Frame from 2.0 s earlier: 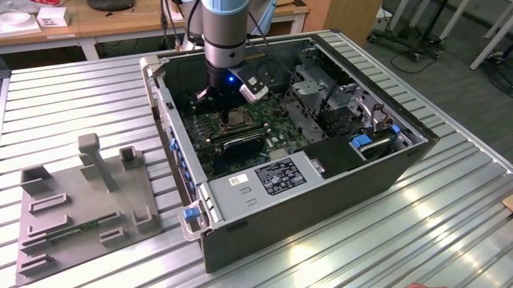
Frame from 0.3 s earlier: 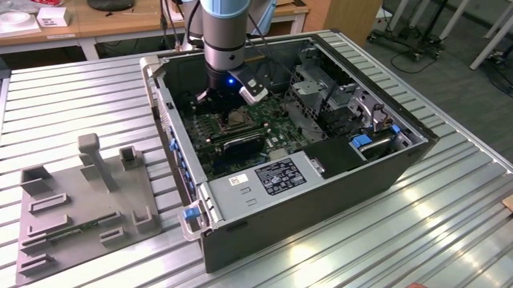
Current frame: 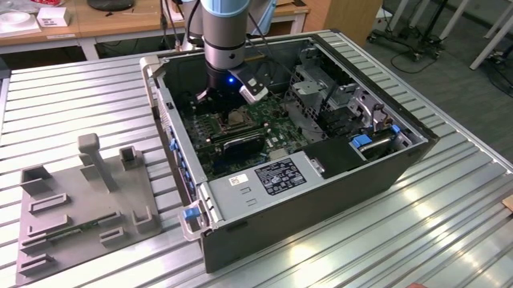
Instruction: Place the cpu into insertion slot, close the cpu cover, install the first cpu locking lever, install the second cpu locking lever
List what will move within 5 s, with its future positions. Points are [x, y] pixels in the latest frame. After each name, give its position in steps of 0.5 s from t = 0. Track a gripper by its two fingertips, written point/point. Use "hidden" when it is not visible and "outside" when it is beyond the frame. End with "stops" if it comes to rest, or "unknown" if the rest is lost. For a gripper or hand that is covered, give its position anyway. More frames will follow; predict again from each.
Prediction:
gripper: [226, 122]/[226, 122] [226, 120]/[226, 120] [226, 119]/[226, 119] [225, 119]/[225, 119] [226, 119]/[226, 119] [230, 117]/[230, 118] [233, 117]/[233, 117] stops

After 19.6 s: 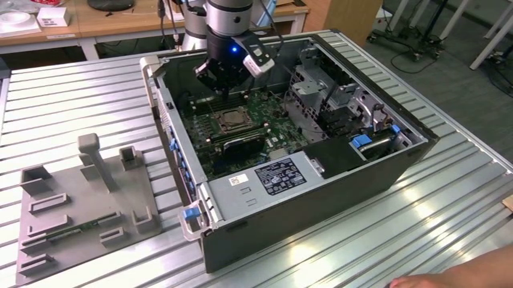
gripper: [225, 103]/[225, 103] [225, 103]/[225, 103] [225, 104]/[225, 104] [225, 104]/[225, 104] [225, 104]/[225, 104] [225, 105]/[225, 105] [225, 105]/[225, 105] [224, 105]/[224, 105] [221, 106]/[221, 106] [217, 107]/[217, 107] [213, 108]/[213, 108]

